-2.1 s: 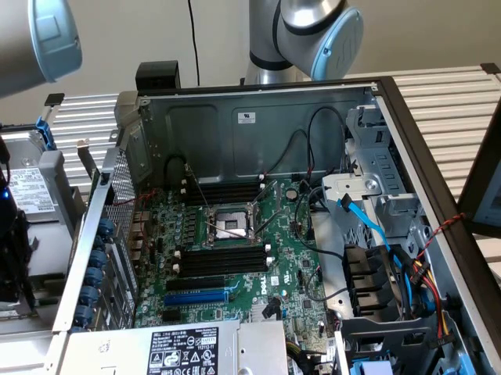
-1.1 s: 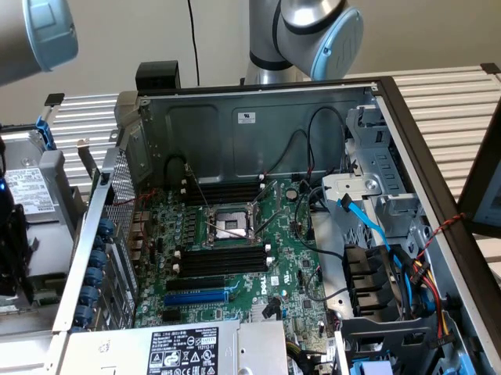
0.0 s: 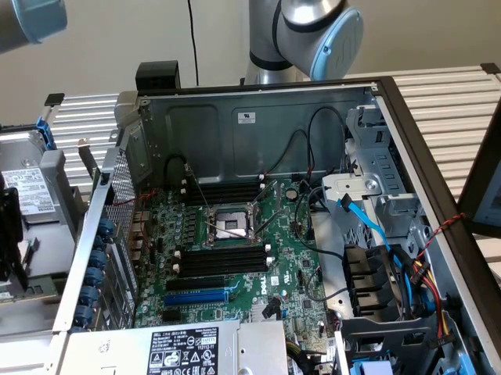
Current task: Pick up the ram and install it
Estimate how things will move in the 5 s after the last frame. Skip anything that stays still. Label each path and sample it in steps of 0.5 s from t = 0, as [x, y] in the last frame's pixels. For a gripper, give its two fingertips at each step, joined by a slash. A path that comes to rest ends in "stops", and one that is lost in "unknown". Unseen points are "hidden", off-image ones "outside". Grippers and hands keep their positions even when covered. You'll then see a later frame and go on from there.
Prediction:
green RAM stick: [6, 290] [4, 279] [2, 267] [1, 251] [0, 236] [0, 229] [0, 221] [0, 214] [2, 204] [6, 190] [10, 176]
black robot gripper: [16, 291]/[20, 284] [11, 280]/[14, 274] [7, 274]/[11, 268] outside outside outside outside outside outside outside outside

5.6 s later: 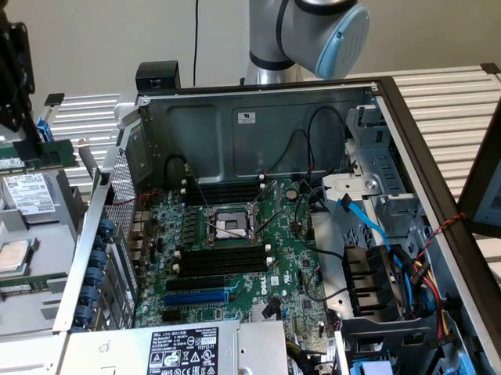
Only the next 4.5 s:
green RAM stick: [15, 159] [29, 149] [42, 146] [56, 144] [73, 141] [88, 138] [102, 134] [117, 132] [130, 131] [136, 130]
black robot gripper: [29, 159]/[32, 154] [43, 149]/[46, 143] [56, 146]/[59, 140] [71, 144]/[74, 138] [87, 141]/[90, 136] [103, 138]/[105, 132] [118, 134]/[121, 128] [133, 132]/[135, 127] [148, 132]/[149, 126] [154, 131]/[156, 126]

